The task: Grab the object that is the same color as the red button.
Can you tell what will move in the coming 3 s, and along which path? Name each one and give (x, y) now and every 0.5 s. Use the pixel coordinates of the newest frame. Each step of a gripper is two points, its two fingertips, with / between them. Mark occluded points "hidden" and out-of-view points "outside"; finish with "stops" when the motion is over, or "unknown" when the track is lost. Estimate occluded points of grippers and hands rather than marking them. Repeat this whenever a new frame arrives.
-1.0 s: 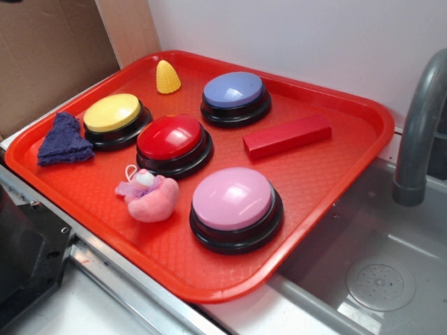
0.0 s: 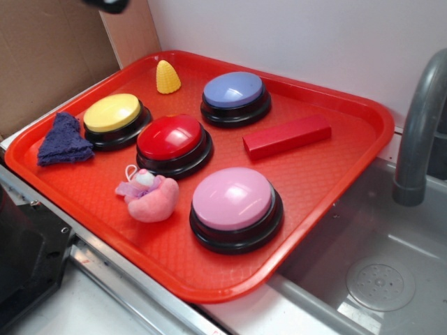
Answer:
red rectangular block: (287, 137) (287, 137) (287, 137) (287, 138) (285, 140) (251, 101) (190, 27)
robot's right gripper: (94, 4)/(128, 18) (189, 64)/(221, 92) (255, 110)/(284, 139) (298, 132)/(325, 162) (295, 140)/(316, 164) (269, 109)/(291, 131) (206, 27)/(237, 42)

